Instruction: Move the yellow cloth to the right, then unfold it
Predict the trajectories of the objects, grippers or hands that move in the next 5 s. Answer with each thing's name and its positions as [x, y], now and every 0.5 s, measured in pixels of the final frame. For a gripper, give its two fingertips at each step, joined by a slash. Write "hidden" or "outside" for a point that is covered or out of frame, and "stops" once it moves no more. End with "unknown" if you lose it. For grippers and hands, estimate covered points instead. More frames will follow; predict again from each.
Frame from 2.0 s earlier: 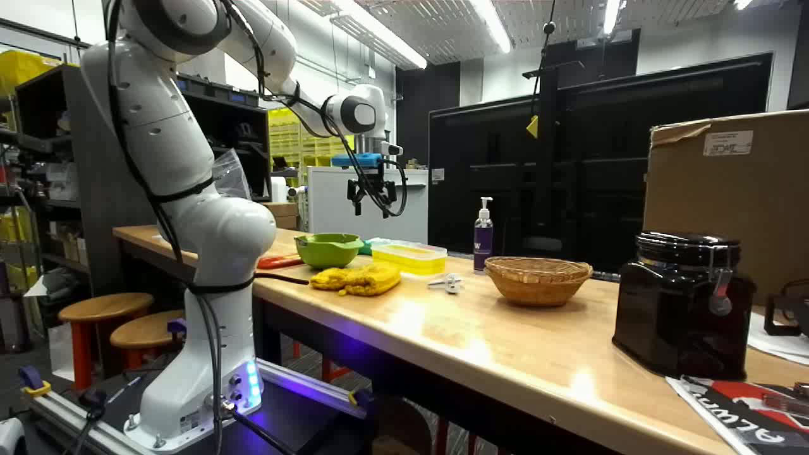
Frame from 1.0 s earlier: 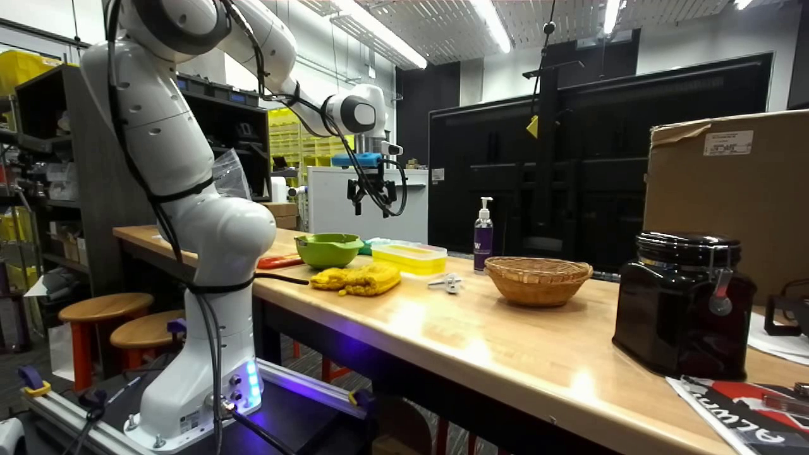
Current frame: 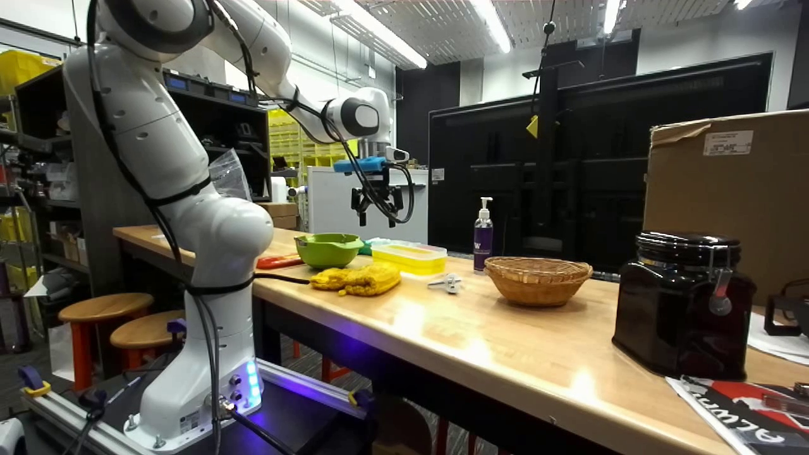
gripper: [391, 227]/[364, 226] [387, 239]/[360, 236] [384, 241]/[358, 237] [384, 241]/[358, 237] [384, 241]/[358, 237] [379, 246]/[353, 241] [370, 256]/[343, 250] [370, 256]/[343, 250] [369, 260]/[341, 253] [366, 268]/[337, 261] [363, 272]/[333, 265]

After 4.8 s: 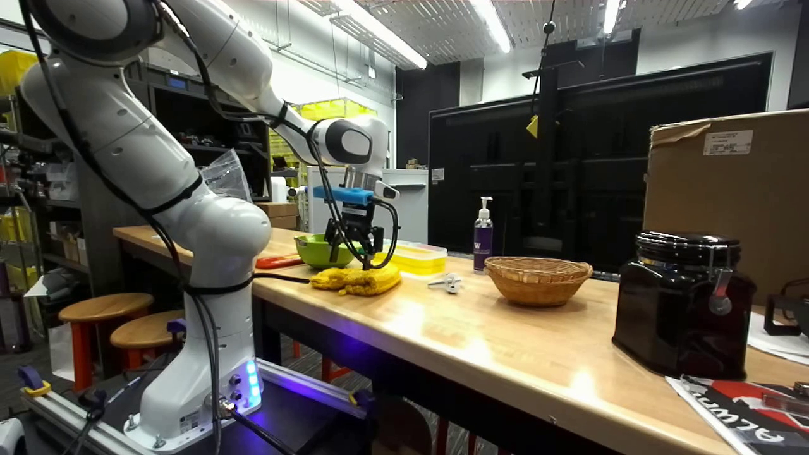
yellow knitted cloth: [358, 279] [358, 279] [357, 279] [355, 278] [354, 278] [355, 269] [356, 260] [360, 255] [369, 259] [363, 283] [360, 289]
gripper: [364, 270]/[335, 263] [360, 278]/[330, 270] [358, 283]/[328, 275] [350, 284]/[335, 281] [342, 279]/[340, 279] [335, 262]/[333, 262] [342, 242]/[340, 242] [356, 231]/[354, 231] [367, 236]/[365, 236] [366, 249]/[350, 247] [352, 259]/[322, 251]

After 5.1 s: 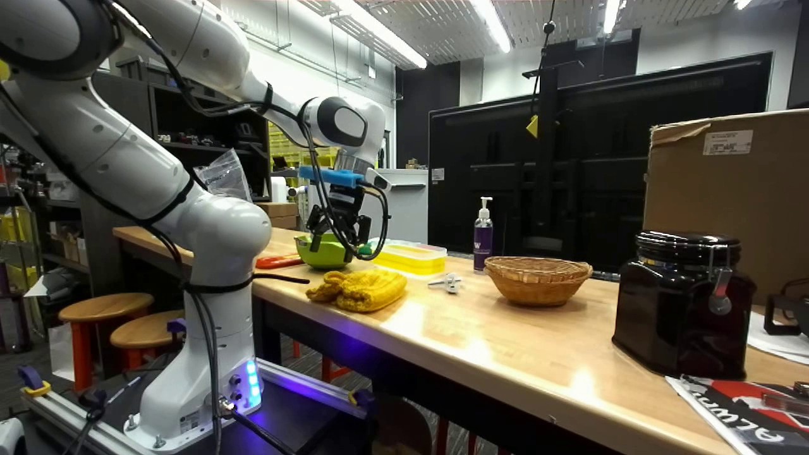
yellow knitted cloth: [360, 289] [360, 289] [360, 289] [359, 289] [357, 289] [355, 289] [354, 289] [354, 289] [349, 283] [341, 273] [336, 261]
gripper: [346, 262]/[315, 252] [338, 267]/[308, 255] [333, 272]/[305, 259] [334, 278]/[306, 264] [332, 290]/[307, 276] [323, 290]/[314, 285] [319, 286]/[319, 286] [320, 282]/[320, 282] [320, 266]/[320, 266] [318, 244]/[318, 244] [323, 223]/[322, 223]

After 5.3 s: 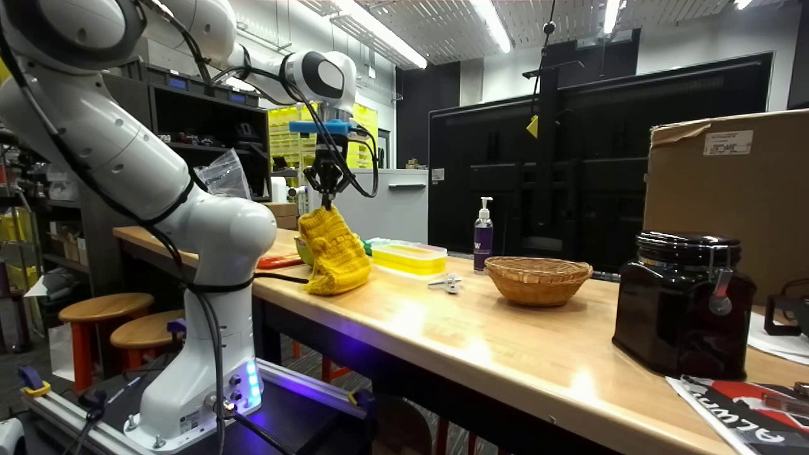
yellow knitted cloth: [334, 254] [342, 256] [351, 258] [359, 263] [366, 273] [372, 283] [377, 291] [379, 296] stops
gripper: [327, 210]/[326, 210] [340, 201]/[340, 201] [357, 208]/[356, 208] [367, 224]/[367, 224] [383, 249]/[383, 249] [399, 263]/[399, 262] [410, 273]/[401, 269] [418, 270]/[394, 261] [401, 282]/[374, 270] [386, 300]/[360, 285] [379, 304]/[353, 290]

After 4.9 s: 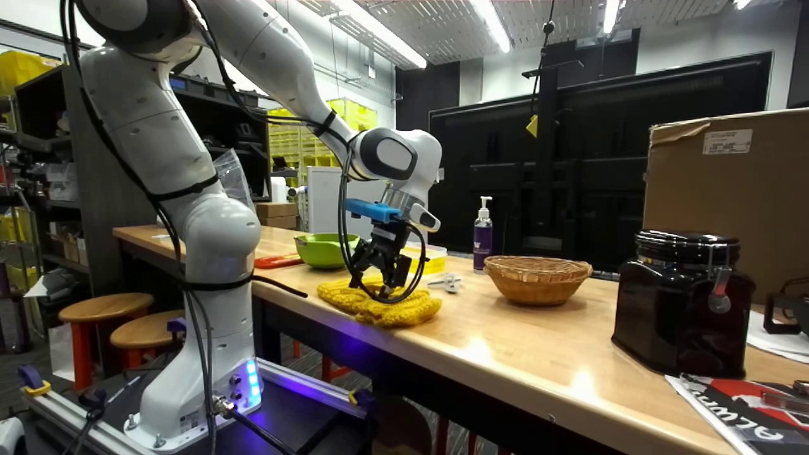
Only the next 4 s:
gripper: [380, 304]/[354, 289] [376, 300]/[350, 287] [376, 294]/[349, 283] [379, 280]/[350, 272] [375, 261]/[345, 257] [366, 245]/[336, 244] [352, 235]/[323, 235] [330, 228]/[303, 227] [315, 218]/[289, 217]

